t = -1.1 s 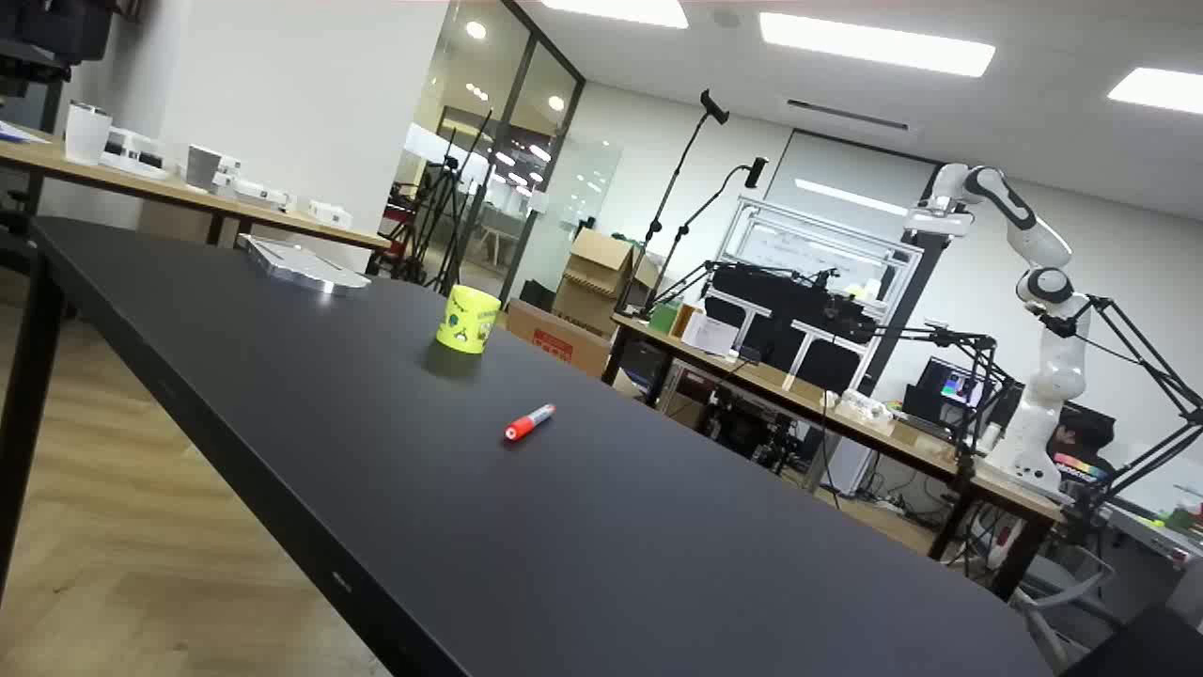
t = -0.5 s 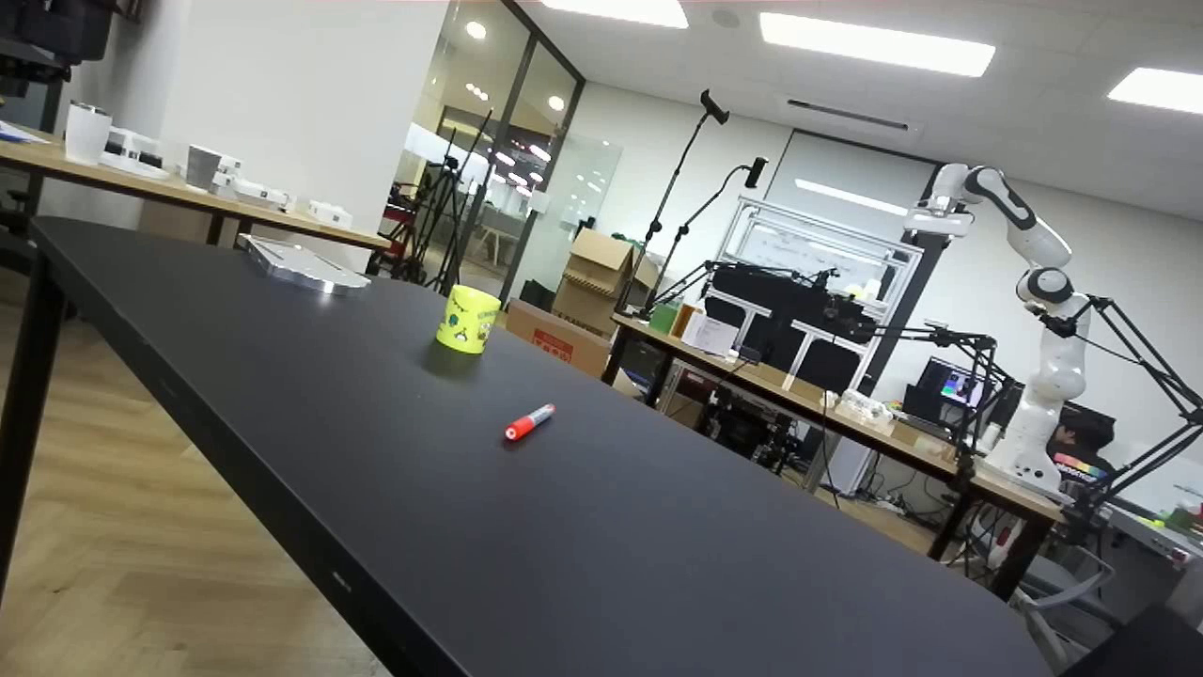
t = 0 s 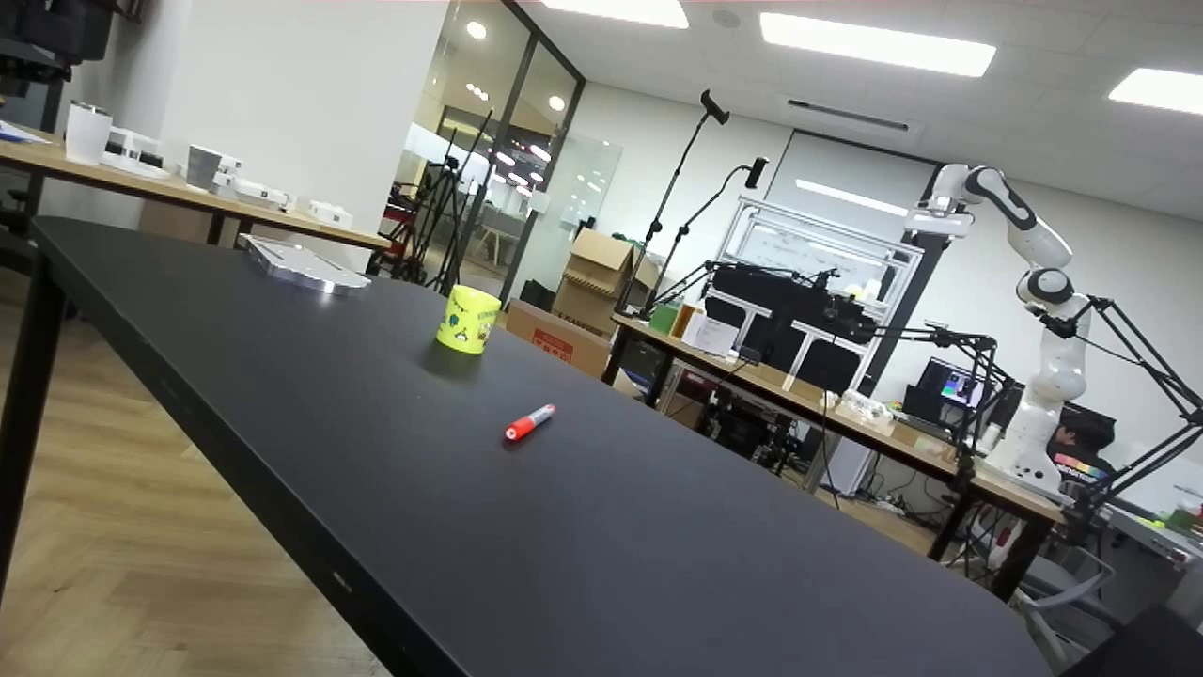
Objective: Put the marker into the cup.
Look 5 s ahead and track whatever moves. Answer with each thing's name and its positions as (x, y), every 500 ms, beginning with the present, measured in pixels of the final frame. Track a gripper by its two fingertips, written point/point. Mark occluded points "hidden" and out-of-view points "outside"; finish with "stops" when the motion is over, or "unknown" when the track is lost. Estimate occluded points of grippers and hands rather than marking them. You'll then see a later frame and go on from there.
red-capped marker: (530, 421) (530, 421) (530, 421) (530, 421) (530, 421) (530, 421) (530, 421) (526, 414) (515, 394) (520, 316) (513, 257)
gripper: outside (598, 129)/(519, 113) (610, 228)/(541, 201) (612, 228)/(543, 201) (639, 287)/(574, 260) (577, 359)/(518, 332) (562, 429)/(501, 404) (547, 439)/(519, 425) (509, 406)/(499, 399) (511, 306)/(507, 300) (497, 242)/(498, 238)

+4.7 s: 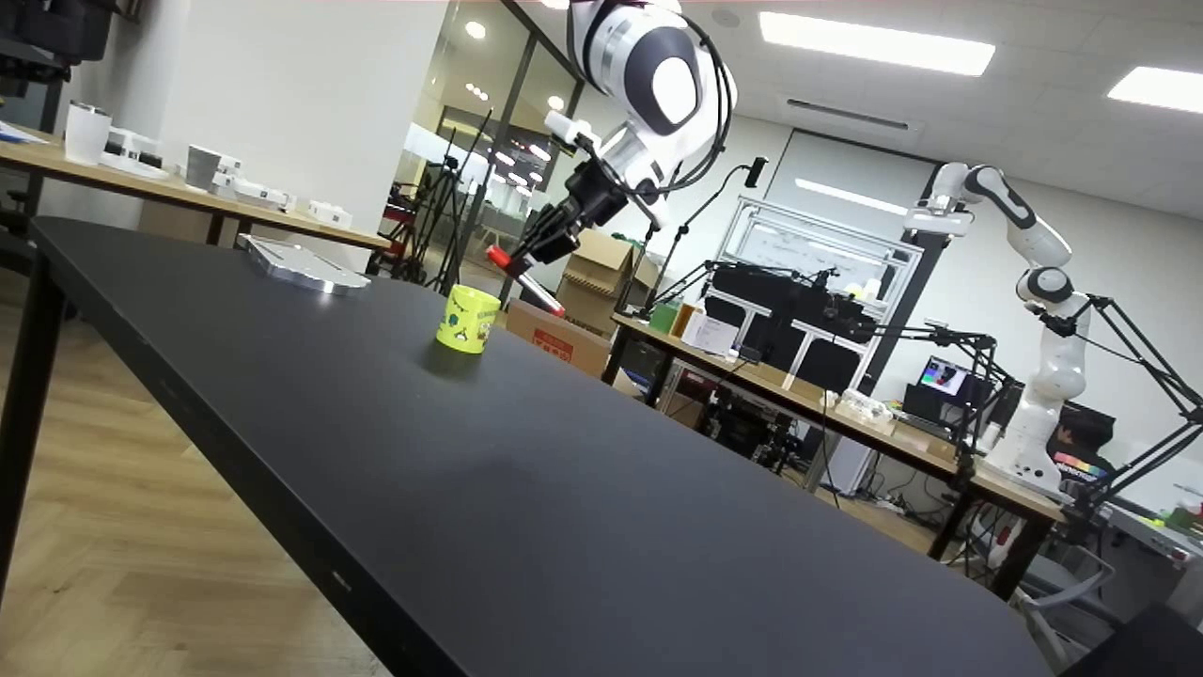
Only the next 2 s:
red-capped marker: (526, 282) (502, 234) (477, 242) (465, 267) (466, 303)
gripper: (512, 275)/(510, 269) (489, 220)/(492, 217) (461, 220)/(466, 217) (453, 247)/(458, 244) (458, 246)/(470, 239)

